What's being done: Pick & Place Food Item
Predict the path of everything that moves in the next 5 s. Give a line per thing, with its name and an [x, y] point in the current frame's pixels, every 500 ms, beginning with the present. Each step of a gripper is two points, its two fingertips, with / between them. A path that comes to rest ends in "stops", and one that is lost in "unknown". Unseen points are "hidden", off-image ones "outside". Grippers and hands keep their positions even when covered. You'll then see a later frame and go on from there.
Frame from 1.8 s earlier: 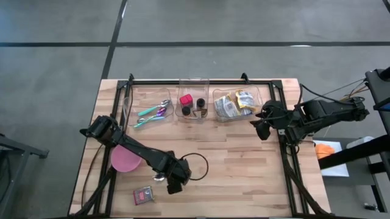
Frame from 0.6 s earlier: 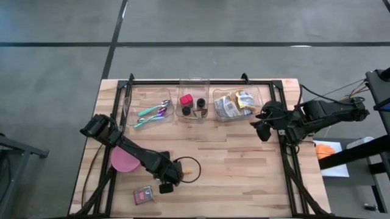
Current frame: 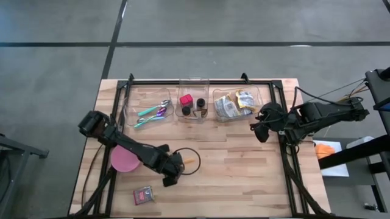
orange-handled spoon: [175, 164] [170, 150] [153, 117] [148, 106] [149, 108] [152, 113] [153, 114] [154, 115] stops
robot's left gripper: [172, 167]/[172, 167] [173, 152]/[173, 153] [156, 118]/[157, 118] [147, 107]/[147, 108] [148, 111]/[149, 112] [150, 116]/[150, 117] [153, 117]/[153, 118] [153, 117]/[153, 118] [153, 118]/[154, 119] [152, 116]/[157, 120] [154, 109]/[160, 116]

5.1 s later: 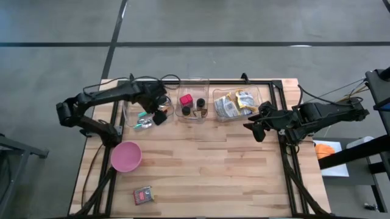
robot's left gripper: [157, 111]/[161, 117] [158, 138]/[160, 146] [155, 157]/[158, 165] [154, 160]/[157, 168] [160, 161]/[162, 170] [157, 163]/[160, 176] [149, 165]/[155, 178] [150, 166]/[157, 179] [151, 168]/[157, 181] [154, 176]/[156, 190] [148, 179]/[146, 197]

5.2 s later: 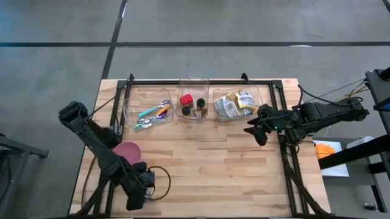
small red and grey food box: [143, 195] [143, 195] [143, 195] [143, 195] [143, 195] [143, 195] [143, 195] [143, 195] [143, 196] [144, 197] [154, 194]
robot's left gripper: [147, 183]/[145, 201] [141, 188]/[142, 206] [143, 187]/[146, 205] [145, 190]/[147, 208] [148, 188]/[150, 205] [149, 187]/[150, 205] [152, 190]/[151, 208] [151, 188]/[150, 206] [149, 190]/[149, 204] [147, 197]/[147, 210] [158, 189]/[160, 202]
robot's right gripper: [244, 130]/[247, 124] [244, 130]/[247, 124] [244, 131]/[247, 125] [244, 131]/[247, 125] [244, 132]/[247, 125] [244, 132]/[247, 125] [244, 131]/[247, 125] [244, 131]/[247, 125] [244, 131]/[247, 125] [243, 132]/[246, 125] [239, 144]/[239, 135]

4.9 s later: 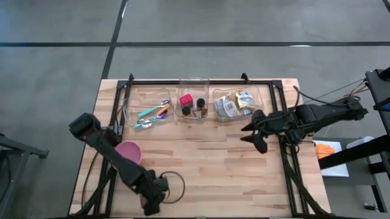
small red and grey food box: [149, 198] [172, 176] [204, 137] [212, 108] [213, 96] [212, 94] [211, 92] [210, 91] stops
robot's left gripper: [155, 192]/[156, 206] [174, 173]/[181, 181] [204, 134]/[212, 134] [215, 104]/[219, 102] [218, 92]/[218, 88] [218, 93]/[217, 89] [218, 93]/[217, 89] [217, 89]/[216, 84] stops
robot's right gripper: [241, 139]/[242, 131] [231, 156]/[230, 146] [223, 135]/[228, 124] [229, 130]/[237, 122] [224, 121]/[233, 115] [208, 117]/[218, 111] [206, 115]/[215, 108] [210, 112]/[219, 105] [209, 106]/[219, 100] [205, 105]/[215, 99] [202, 103]/[212, 97]

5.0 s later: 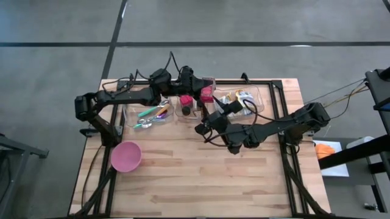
small red and grey food box: [207, 90] [199, 116] [197, 120] [196, 122] [195, 125] [193, 126] [193, 128] [192, 128] [192, 125] [193, 122] [192, 100]
robot's left gripper: [216, 90]/[214, 85] [209, 114]/[207, 110] [203, 124]/[206, 119] [201, 127]/[205, 122] [199, 130]/[205, 125] [199, 133]/[205, 128] [199, 133]/[204, 129] [198, 133]/[204, 129] [197, 134]/[203, 129] [198, 129]/[202, 127] [196, 93]/[199, 89]
robot's right gripper: [202, 103]/[212, 97] [210, 120]/[219, 111] [221, 115]/[230, 103] [215, 134]/[215, 121] [204, 135]/[201, 123] [198, 140]/[194, 129] [198, 144]/[192, 134] [197, 137]/[191, 127] [197, 137]/[192, 128] [198, 138]/[194, 128] [200, 115]/[204, 103]

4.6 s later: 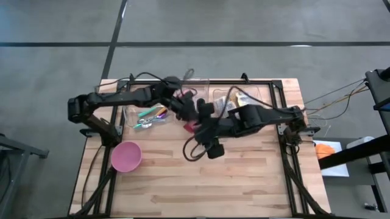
small red and grey food box: [193, 121] [192, 95] [190, 73] [186, 66] stops
robot's left gripper: [199, 123]/[203, 122] [197, 85]/[199, 80] [196, 68]/[193, 62] [194, 64]/[189, 56] stops
robot's right gripper: [198, 138]/[195, 127] [202, 110]/[207, 98] [198, 104]/[206, 94] [187, 96]/[197, 87] [189, 93]/[200, 85] [182, 96]/[192, 87] [188, 92]/[199, 84] [192, 90]/[204, 82] [188, 92]/[207, 80] [179, 105]/[194, 89] [179, 93]/[196, 80]

